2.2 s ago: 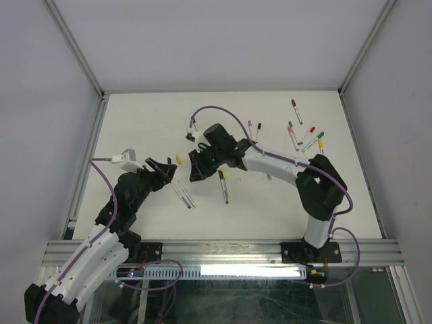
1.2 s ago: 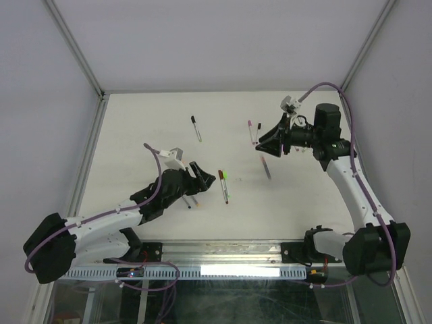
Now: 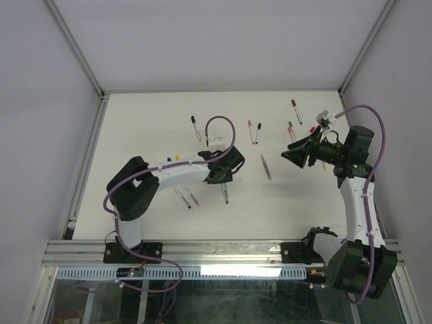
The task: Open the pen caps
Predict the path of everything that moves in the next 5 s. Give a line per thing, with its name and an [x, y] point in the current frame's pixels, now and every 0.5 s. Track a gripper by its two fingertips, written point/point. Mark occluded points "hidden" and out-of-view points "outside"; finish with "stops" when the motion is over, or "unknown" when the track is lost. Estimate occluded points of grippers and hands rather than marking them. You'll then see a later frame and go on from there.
white marker body with brown end: [224, 188] [224, 189] [223, 189] [221, 190] [223, 184] [230, 176] [237, 172] [238, 170] [238, 169] [240, 172] [241, 175]
brown pen cap: hidden hidden hidden hidden [224, 163] [228, 160] [236, 156] [237, 153] [235, 153] [234, 156] [235, 159]
robot's left gripper: [215, 179]/[225, 178] [215, 182]/[223, 181] [217, 184]/[223, 184] [219, 184]/[221, 184] [222, 180]/[223, 180] [231, 163]/[232, 162] [238, 163]/[239, 163] [238, 163]/[239, 163] [224, 163]/[241, 165] [224, 160]/[231, 167] [233, 163]/[236, 169]
robot's right gripper: [282, 153]/[287, 146] [282, 153]/[287, 146] [281, 154]/[285, 147] [269, 160]/[272, 154] [255, 167]/[257, 162] [241, 175]/[244, 172] [235, 177]/[237, 175] [235, 176]/[235, 176] [236, 175]/[236, 175] [237, 180]/[237, 180] [239, 183]/[239, 183]

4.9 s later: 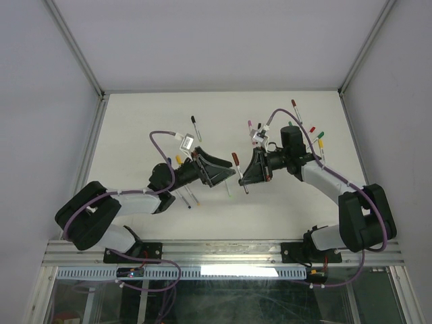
white marker body with brown end: [241, 175] [240, 178] [240, 179] [241, 179] [242, 180] [242, 182] [242, 183] [241, 182] [239, 182] stops
brown pen cap: [236, 159] [234, 161] [234, 162] [235, 163] [235, 164] [235, 167] [235, 169] [235, 167] [213, 133] [193, 128] hidden
robot's left gripper: [232, 163]/[235, 170] [238, 163]/[239, 165] [240, 163]/[240, 164] [241, 164]/[242, 165] [240, 163]/[241, 163] [237, 161]/[240, 162] [238, 160]/[241, 162] [239, 162]/[240, 163] [206, 108]/[207, 108] [186, 123]/[188, 123] [189, 157]/[191, 156]

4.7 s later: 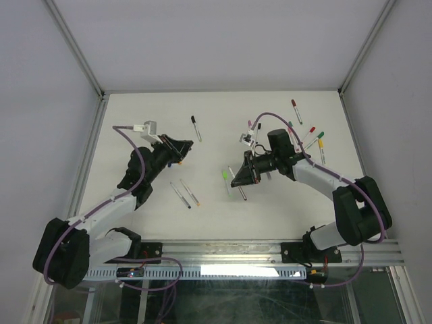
white marker body with brown end: [238, 184] [238, 184] [238, 184] [236, 184] [235, 185] [225, 183] [205, 187] [201, 190] [194, 194] [189, 196] [190, 195]
brown pen cap: [190, 146] hidden hidden hidden [186, 159] stops
robot's left gripper: [189, 141]/[191, 141] [188, 154]/[190, 153] [185, 159]/[188, 158] [184, 159]/[188, 157] [184, 151]/[189, 149] [168, 162]/[183, 157] [162, 160]/[178, 155] [162, 160]/[178, 156] [164, 163]/[179, 159] [170, 164]/[185, 161] [174, 163]/[188, 158]
robot's right gripper: [231, 184]/[231, 184] [231, 185]/[231, 185] [232, 185]/[232, 185] [232, 185]/[232, 185] [231, 185]/[231, 185] [220, 184]/[220, 184] [201, 188]/[201, 188] [198, 190]/[199, 189] [196, 189]/[200, 187] [198, 180]/[202, 176] [235, 169]/[239, 161]

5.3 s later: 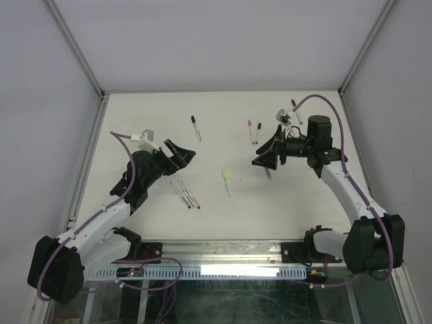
white marker body with black tip: [197, 130] [197, 130] hidden hidden [197, 130] [198, 130] [196, 130] [194, 134] [201, 144] [216, 154] [228, 161]
black pen cap: [193, 119] hidden hidden hidden hidden hidden hidden hidden [203, 132] [215, 139] [228, 146]
robot's left gripper: [179, 159]/[194, 152] [181, 142]/[200, 133] [187, 135]/[210, 129] [189, 134]/[211, 129] [188, 128]/[204, 125] [191, 130]/[202, 128] [194, 130]/[197, 130] [193, 136]/[194, 136] [197, 139]/[198, 138] [216, 157]/[217, 156] [229, 162]/[230, 162]
robot's right gripper: [252, 161]/[255, 152] [256, 160]/[259, 152] [256, 160]/[260, 152] [256, 160]/[260, 152] [256, 160]/[260, 152] [256, 160]/[260, 152] [256, 160]/[260, 152] [251, 164]/[254, 158] [244, 171]/[247, 164] [229, 179]/[234, 175] [225, 174]/[229, 174]

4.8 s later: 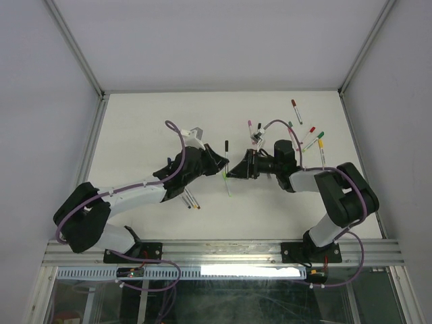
white marker body with black tip: [227, 161] [230, 163] [227, 162] [230, 163] [233, 166] [233, 168] [233, 169] stops
black pen cap: [227, 146] [230, 148] [225, 147] [226, 147] [228, 150] [228, 152] [227, 153] [226, 155] [228, 156] stops
robot's left gripper: [227, 160]/[227, 160] [230, 163]/[231, 163] [219, 160]/[231, 159] [208, 153]/[221, 157] [209, 153]/[218, 156] [215, 151]/[221, 155] [226, 150]/[228, 153] [230, 153]/[230, 154] stops
robot's right gripper: [226, 174]/[231, 174] [225, 173]/[226, 173] [224, 172]/[224, 172] [229, 174]/[229, 174] [233, 176]/[233, 176] [234, 179]/[234, 179] [233, 182]/[233, 182] [232, 183]/[232, 183] [233, 181]/[231, 178] [231, 179]/[231, 176] [229, 180]/[229, 180]

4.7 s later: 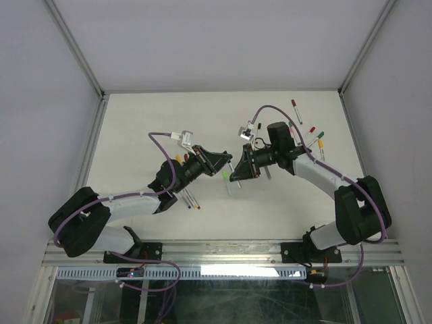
white marker body with black tip: [234, 171] [234, 173] [234, 174] [230, 174] [225, 178] [218, 183] [212, 189] [203, 187] [194, 189] stops
black pen cap: [227, 157] [227, 160] [226, 159] [208, 136] [180, 113] [178, 145] [172, 159] [172, 161] [172, 161] [174, 162] [178, 163]
robot's left gripper: [230, 154]/[230, 154] [227, 153]/[231, 155] [230, 157]/[232, 158] [225, 149]/[226, 150] [181, 101]/[181, 101] [179, 143]/[180, 143] [173, 157]/[174, 157] [174, 160]/[175, 160] [173, 160]/[174, 160] [175, 161]/[176, 161] [179, 162]/[180, 161]
robot's right gripper: [229, 179]/[229, 179] [229, 182]/[229, 182] [230, 183]/[230, 182] [226, 177]/[226, 177] [225, 187]/[225, 187] [216, 190]/[216, 190] [212, 195]/[212, 195] [203, 194]/[204, 194] [203, 190]/[207, 189] [205, 189]/[209, 187] [214, 172]/[217, 170]

